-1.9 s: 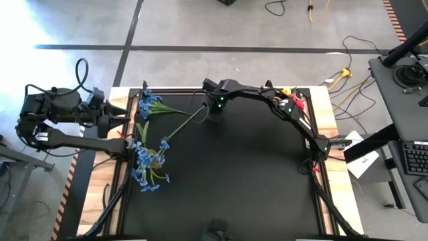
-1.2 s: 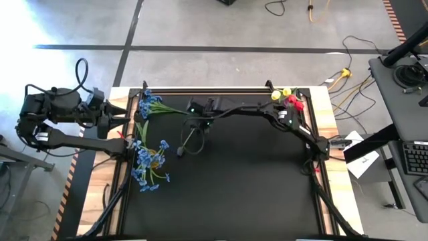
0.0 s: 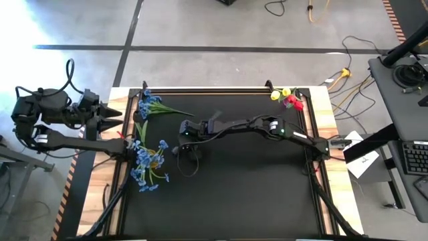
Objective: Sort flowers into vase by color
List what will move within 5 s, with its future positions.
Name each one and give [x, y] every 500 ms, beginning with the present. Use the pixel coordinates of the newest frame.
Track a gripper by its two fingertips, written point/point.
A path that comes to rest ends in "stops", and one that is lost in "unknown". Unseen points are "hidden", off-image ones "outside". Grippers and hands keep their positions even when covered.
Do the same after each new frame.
single pale blue flower stem: [195, 133] [196, 124] [192, 118] [179, 113] [170, 111] [166, 111] [161, 110] [125, 113] [123, 121] [131, 131] [131, 131]
left gripper: [122, 114]/[124, 122] [123, 109]/[123, 118] [130, 103]/[130, 114] [147, 96]/[146, 107] [155, 94]/[154, 104] [155, 96]/[154, 102] [156, 98]/[155, 101] [125, 106]/[124, 108] [121, 114]/[120, 116] [128, 122]/[127, 125] [125, 122]/[125, 125]
right gripper: [196, 130]/[198, 133] [185, 119]/[186, 122] [174, 110]/[175, 113] [163, 101]/[163, 104] [159, 98]/[159, 102] [160, 98]/[160, 104] [161, 98]/[160, 106] [169, 91]/[165, 106] [170, 88]/[166, 103] [171, 87]/[167, 100] [172, 85]/[167, 98]

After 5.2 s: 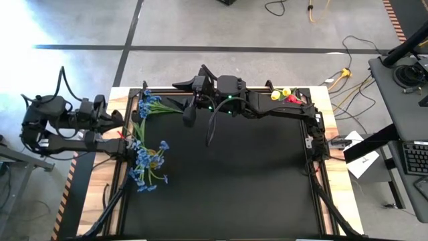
single pale blue flower stem: [130, 131] [130, 129] [134, 135] [137, 143] [138, 149] stops
blue flower bunch: [158, 106] [158, 106] [158, 106] [158, 106] [158, 106] [158, 106] [158, 105] [174, 120] [184, 134] stops
left gripper: [124, 122]/[124, 125] [124, 120]/[124, 123] [130, 125]/[129, 127] [133, 123]/[129, 133] [127, 118]/[123, 131] [132, 122]/[128, 134] [132, 126]/[131, 136] [131, 127]/[131, 136] [130, 130]/[130, 140] [129, 129]/[129, 140] [129, 121]/[128, 133]
right gripper: [172, 84]/[167, 98] [172, 84]/[167, 97] [177, 91]/[171, 102] [185, 103]/[180, 115] [188, 109]/[182, 122] [189, 111]/[184, 122] [188, 113]/[186, 117] [199, 127]/[199, 130] [203, 138]/[202, 141] [199, 142]/[199, 144] [197, 139]/[196, 142]

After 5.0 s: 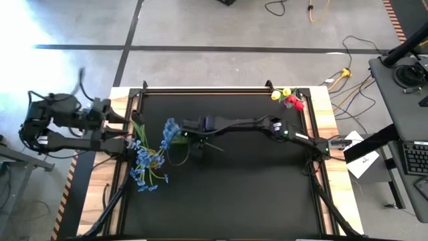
blue flower bunch: [183, 137] [168, 84] [154, 82] [150, 89] [137, 92] [118, 106] [129, 120] [132, 121] [138, 131] [135, 141] [136, 148]
left gripper: [129, 121]/[128, 133] [129, 100]/[128, 111] [154, 97]/[156, 110] [159, 100]/[160, 107] [148, 105]/[148, 108] [128, 116]/[128, 119] [134, 132]/[133, 135] [136, 132]/[136, 135] [142, 140]/[141, 143] [137, 145]/[133, 153] [129, 145]/[121, 159]
right gripper: [197, 139]/[196, 142] [183, 101]/[183, 104] [165, 99]/[164, 102] [163, 103]/[162, 106] [165, 104]/[163, 114] [171, 99]/[167, 112] [175, 97]/[169, 108] [177, 97]/[171, 108] stops

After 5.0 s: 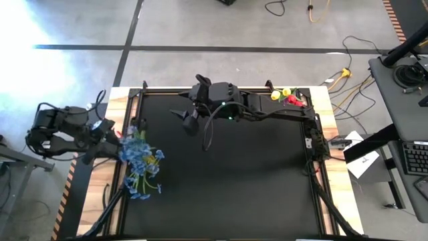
left gripper: [129, 145]/[121, 159] [125, 113]/[124, 124] [125, 99]/[127, 117] [128, 96]/[130, 128] [131, 97]/[137, 126] [133, 97]/[143, 123] [136, 100]/[148, 124] [144, 106]/[153, 127] stops
right gripper: [178, 94]/[169, 110] [179, 101]/[173, 119] [186, 111]/[183, 123] [196, 123]/[197, 126] [215, 123]/[216, 125] [235, 122]/[236, 125] [250, 125]/[251, 127] [262, 128]/[263, 130] [261, 131]/[262, 133] [260, 137]/[261, 139] [264, 137]/[264, 139]

